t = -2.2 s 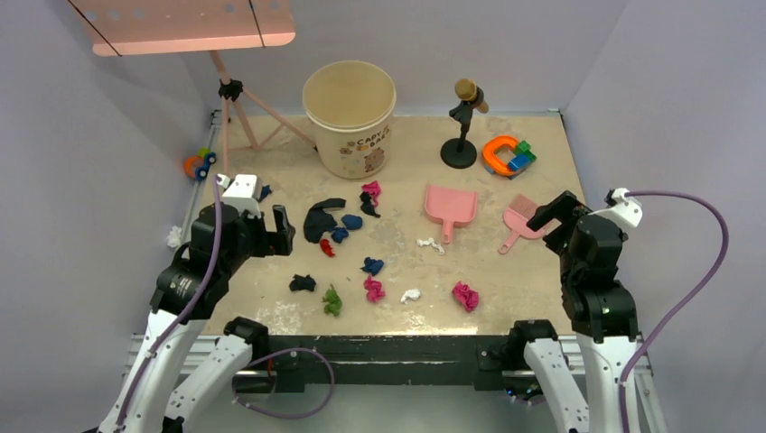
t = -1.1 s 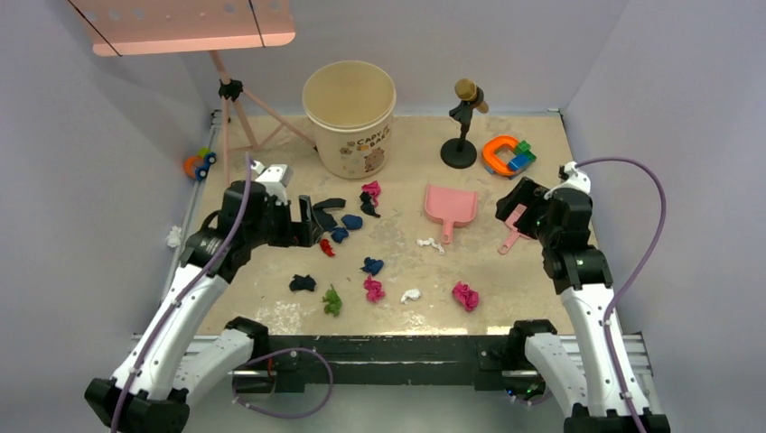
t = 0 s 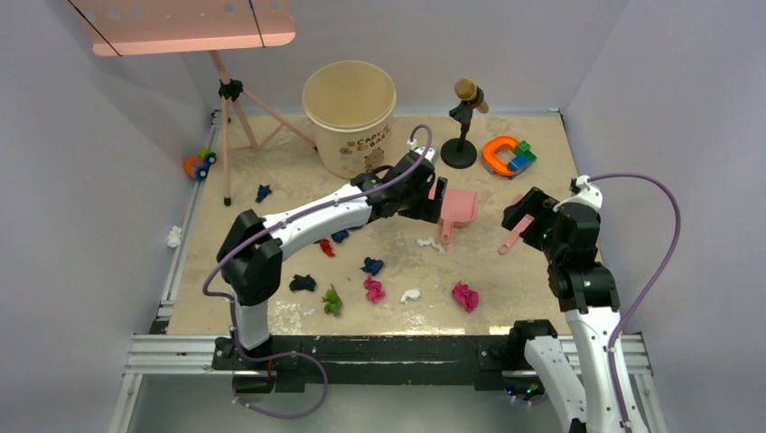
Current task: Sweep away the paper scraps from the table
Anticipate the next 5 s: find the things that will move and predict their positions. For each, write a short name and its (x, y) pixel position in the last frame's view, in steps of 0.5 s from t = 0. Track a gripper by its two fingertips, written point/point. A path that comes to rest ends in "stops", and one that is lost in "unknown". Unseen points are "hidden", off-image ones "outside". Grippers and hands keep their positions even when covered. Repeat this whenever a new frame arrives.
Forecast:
pink dustpan: (450, 209) (450, 209) (450, 209) (451, 208) (453, 194) (404, 177) (333, 181) (299, 189) (291, 189) (291, 189) (298, 190)
pink hand brush: (521, 220) (521, 220) (521, 220) (521, 220) (521, 220) (521, 220) (521, 220) (521, 220) (520, 220) (512, 215) (476, 210)
robot's left gripper: (410, 208)/(439, 215) (429, 228)/(457, 238) (436, 226)/(457, 232) (445, 226)/(454, 229) (442, 213)/(450, 217) (389, 206)/(398, 208) (318, 211)/(327, 212) (286, 222)/(296, 223) stops
robot's right gripper: (507, 209)/(539, 226) (506, 209)/(538, 226) (506, 209)/(538, 226) (506, 209)/(538, 226) (506, 210)/(536, 227) (505, 208)/(534, 227) (502, 214)/(528, 237) (495, 224)/(518, 243) (498, 231)/(511, 242) (503, 233)/(504, 234) (463, 218)/(463, 218)

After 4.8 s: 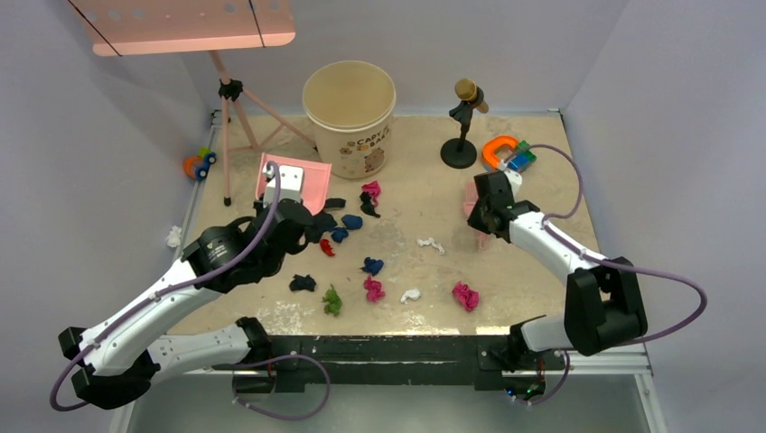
pink dustpan: (292, 189) (311, 193) (382, 247) (388, 256) stops
pink hand brush: (481, 208) (466, 213) (463, 212) (464, 213) (461, 210) (455, 199) (445, 194) (441, 194) (439, 196) (426, 193) (422, 170)
robot's left gripper: (282, 221)/(293, 223) (298, 223)/(308, 225) (364, 263)/(372, 265) (365, 255)/(388, 263) (362, 246)/(388, 254) (368, 232)/(394, 238) (407, 215)/(432, 208) (425, 205)/(441, 197) (425, 198)/(432, 194) (421, 195)/(422, 194) (409, 169)/(409, 169)
robot's right gripper: (475, 222)/(477, 223) (452, 214)/(479, 221) (462, 223)/(487, 231) (456, 228)/(478, 235) (452, 232)/(460, 234) (454, 229)/(459, 230) (443, 220)/(449, 220) (442, 224)/(447, 223) (444, 226)/(449, 226) (434, 222)/(460, 221) (442, 215)/(455, 218)

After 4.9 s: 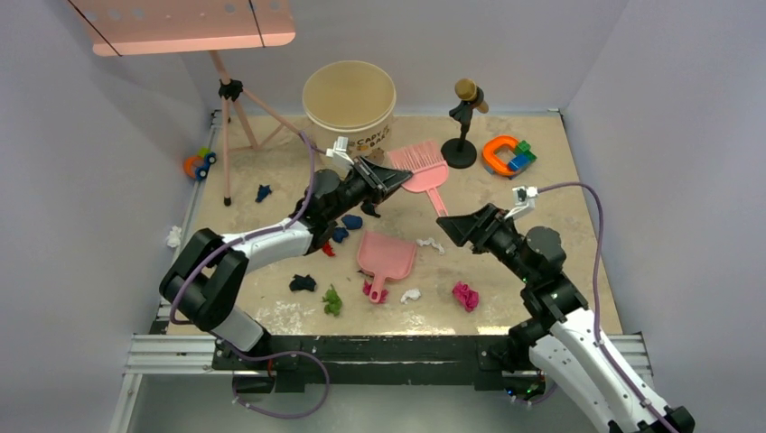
pink hand brush: (421, 171) (428, 163) (434, 157) (436, 154) (440, 156) (445, 180) (452, 193) (456, 203) stops
robot's left gripper: (410, 174)/(410, 173) (414, 164)/(414, 163) (421, 165)/(421, 164) (425, 163)/(424, 162) (417, 174)/(415, 161) (383, 183)/(388, 169) (357, 231)/(388, 232) (353, 264)/(381, 273) (362, 270)/(387, 280) (375, 275)/(386, 279) (364, 283)/(380, 289)
robot's right gripper: (438, 218)/(453, 221) (445, 196)/(450, 202) (447, 188)/(449, 192) (448, 190)/(448, 191) (452, 195)/(452, 196) (457, 200)/(458, 200) (469, 204)/(470, 204) (461, 215)/(462, 215) stops

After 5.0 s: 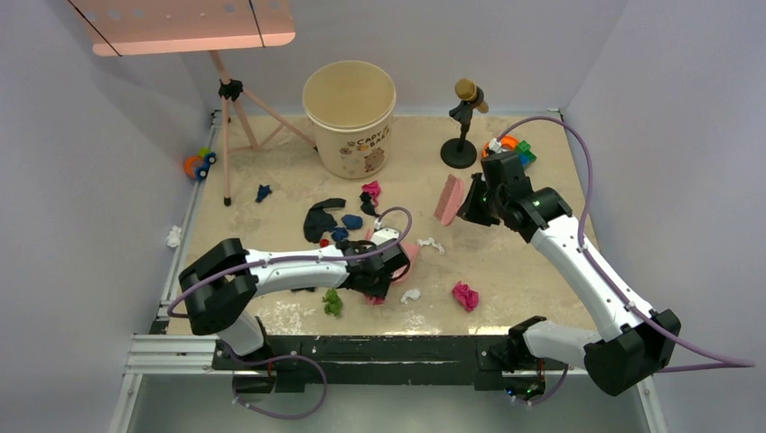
pink dustpan: (388, 257) (387, 254) (364, 239) (285, 200) (242, 177) (225, 171) (233, 172) (218, 172) (222, 173) (227, 175) (234, 178)
pink hand brush: (451, 201) (451, 201) (437, 200) (365, 197) (275, 190) (270, 187) (308, 197) (283, 198) (283, 204) (322, 213) (294, 241)
oval blue paper scrap: (352, 221) (352, 221) (352, 221) (352, 221) (352, 221) (356, 222) (375, 227) stops
robot's left gripper: (363, 284)/(380, 290) (368, 279)/(377, 281) (358, 266)/(367, 268) (275, 236)/(286, 236) (233, 213)/(246, 213) (222, 210)/(235, 210) (231, 212)/(244, 212) (218, 211)/(230, 210) (223, 211)/(236, 210) (228, 213)/(240, 212) (231, 216)/(244, 215)
robot's right gripper: (461, 213)/(462, 213) (461, 214)/(463, 214) (456, 212)/(458, 212) (390, 210)/(391, 210) (291, 200)/(292, 201) (282, 197)/(283, 198) (341, 210)/(342, 211) (290, 207)/(292, 208) (288, 213)/(289, 214) (337, 216)/(338, 217) (310, 243)/(311, 243)

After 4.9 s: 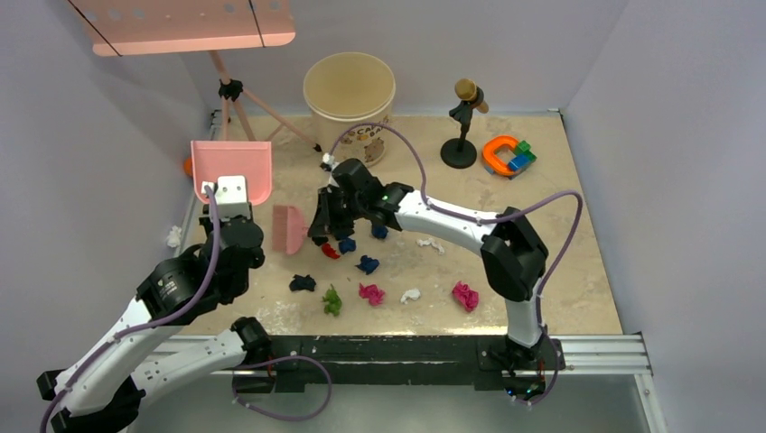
pink dustpan: (232, 178) (239, 177) (245, 178) (246, 178) (248, 179) (251, 179) (258, 180) (269, 181) (278, 183) (320, 209) (358, 225)
pink hand brush: (291, 230) (310, 290) (371, 240) (342, 202) (321, 196) (358, 206) (393, 222) (368, 265) (390, 251) (423, 198) (447, 179)
large black paper scrap: (330, 230) (330, 230) (339, 224) (339, 224) (339, 224) (365, 229) (392, 239) (392, 239) (405, 228) (411, 219) (410, 216)
small blue paper scrap: hidden hidden (333, 203) hidden (335, 203) hidden hidden hidden hidden (407, 205) (407, 205)
oval blue paper scrap: (378, 230) hidden hidden (382, 227) (382, 227) (397, 237) (420, 254) (421, 255) (429, 246) (433, 241) (433, 240)
round blue paper scrap: (347, 245) hidden (357, 213) (363, 215) (365, 216) (386, 225) (412, 241) (414, 241) hidden (418, 228) (418, 228)
crumpled blue paper scrap: (367, 264) (367, 264) (403, 256) (406, 257) (407, 257) (414, 267) (424, 278) (424, 278) (431, 281) stops
red paper scrap: (329, 251) hidden (356, 226) (357, 227) (358, 227) (377, 236) (401, 250) hidden (415, 244) stops
small pink paper scrap: hidden (372, 190) hidden hidden (372, 190) hidden hidden (416, 191) hidden (415, 191) (415, 191)
thin black paper scrap: hidden hidden hidden (371, 205) (371, 205) (394, 207) (419, 212) hidden hidden (429, 201) (429, 200)
small black paper scrap: (303, 283) hidden (385, 248) (387, 247) (388, 246) (397, 254) (409, 267) (409, 267) (425, 261) (433, 258) (433, 258)
green paper scrap: (332, 301) (332, 301) (380, 271) (381, 269) (382, 269) (382, 270) (384, 273) (386, 274) (409, 265) (419, 258) (418, 257)
crumpled pink paper scrap: (371, 294) (371, 294) (380, 293) (381, 293) (381, 293) (381, 293) (381, 293) (382, 293) (402, 279) (412, 271) (412, 270)
robot's left gripper: (231, 215)/(243, 215) (237, 215)/(249, 215) (241, 215)/(253, 215) (242, 215)/(254, 215) (243, 216)/(255, 216) (245, 216)/(257, 216) (255, 216)/(267, 217) (263, 217)/(274, 218) (264, 217)/(275, 219) (306, 238)/(316, 241) (349, 250)/(358, 252)
robot's right gripper: (311, 234)/(312, 234) (331, 282)/(332, 282) (380, 240)/(381, 240) (367, 213)/(368, 212) (328, 184)/(329, 184) (370, 199)/(371, 199) (409, 198)/(411, 199) (374, 249)/(375, 249) (405, 260)/(406, 259) (432, 206)/(434, 206) (458, 210)/(460, 210)

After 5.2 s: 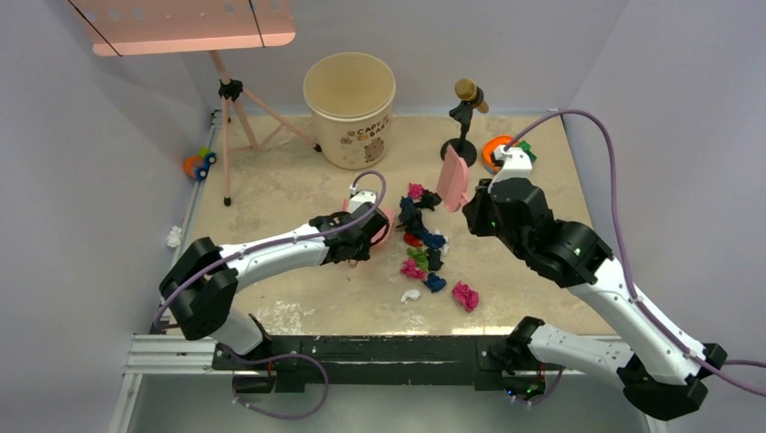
pink dustpan: (367, 226) (370, 226) (370, 227) (370, 227) (370, 227) (368, 229) (352, 238) (330, 234) (316, 233) stops
pink hand brush: (455, 181) (463, 182) (457, 181) (454, 181) (451, 182) (448, 183) hidden (382, 303) (393, 299) (407, 283) hidden
crumpled blue paper scrap: (434, 282) (434, 282) (434, 282) (434, 282) (434, 282) (434, 282) (434, 282) (434, 282) (434, 282) (440, 280) (450, 275)
small black paper scrap: (433, 258) (433, 258) (433, 258) (433, 258) (433, 258) (433, 258) (433, 258) hidden hidden hidden (455, 244)
green paper scrap: (418, 257) (418, 257) (418, 257) (418, 257) (418, 257) (418, 257) (418, 257) hidden hidden hidden (437, 245)
crumpled pink paper scrap: (412, 270) (412, 270) (412, 270) (412, 270) (412, 270) (412, 270) (412, 270) hidden hidden hidden (449, 237)
small white paper scrap: (410, 295) (410, 295) (410, 295) (410, 295) (410, 295) (410, 295) (410, 295) hidden hidden hidden (438, 264)
long white paper scrap: (443, 243) (443, 243) (443, 243) (443, 243) (443, 243) (443, 243) (443, 243) hidden hidden hidden (458, 234)
robot's left gripper: (352, 247)/(361, 249) (354, 245)/(369, 247) (340, 255)/(367, 260) (352, 251)/(376, 257) (358, 246)/(374, 249) (355, 249)/(363, 251) (338, 261)/(347, 262) (317, 258)/(326, 258) (304, 260)/(313, 260) stops
robot's right gripper: (467, 207)/(469, 207) (475, 210)/(477, 211) (470, 209)/(471, 209) (468, 209)/(470, 209) (465, 210)/(467, 210) (457, 211)/(459, 211) (454, 214)/(456, 213) (418, 271)/(419, 270) (414, 297)/(415, 295) (427, 255)/(428, 254) (449, 219)/(451, 218)

